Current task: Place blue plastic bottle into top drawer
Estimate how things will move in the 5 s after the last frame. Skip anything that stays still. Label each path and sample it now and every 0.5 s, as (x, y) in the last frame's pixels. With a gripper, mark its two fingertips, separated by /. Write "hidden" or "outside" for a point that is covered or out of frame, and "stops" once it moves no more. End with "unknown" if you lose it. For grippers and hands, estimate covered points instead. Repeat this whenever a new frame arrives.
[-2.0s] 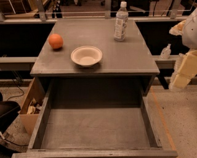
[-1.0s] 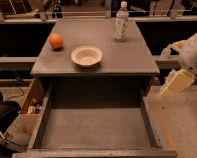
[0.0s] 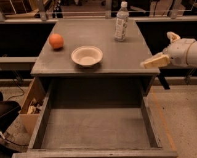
robot gripper with yellow fingers: (141, 65)/(168, 33) (142, 49)/(176, 20) (140, 45)/(174, 18) (139, 40)/(172, 16) (137, 29)/(167, 11) (132, 24)/(161, 8) (127, 19)/(155, 4) (121, 19)/(148, 6) (115, 19)/(141, 7) (115, 18)/(135, 9) (115, 17)/(130, 10)

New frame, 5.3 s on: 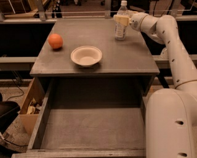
clear plastic bottle with white cap: (122, 22) (121, 21) (120, 21) (122, 18) (127, 12) (137, 5) (150, 3) (149, 23) (146, 45) (149, 65) (155, 77)
robot gripper with yellow fingers: (115, 17)/(126, 11) (115, 17)/(124, 12) (114, 17)/(123, 13) (115, 14)/(124, 9) (120, 7)/(130, 4) (130, 1)/(140, 0) (142, 0)/(154, 0) (139, 20)/(153, 13) (136, 43)/(151, 34) (138, 64)/(154, 53) (144, 77)/(160, 65)

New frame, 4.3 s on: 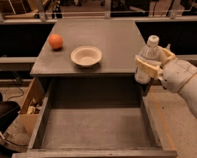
clear plastic bottle with white cap: (147, 61) (153, 73) (147, 79) (134, 78) (131, 77) (118, 90) (105, 98) (93, 102) (86, 105) (81, 108) (79, 108)
robot gripper with yellow fingers: (136, 59)/(152, 48) (142, 73)/(158, 61) (138, 79)/(151, 67) (127, 79)/(138, 68) (123, 77)/(134, 67) (110, 91)/(119, 79) (97, 100)/(104, 87) (85, 105)/(91, 91) (78, 107)/(84, 93) (73, 110)/(78, 95) (72, 111)/(76, 96)

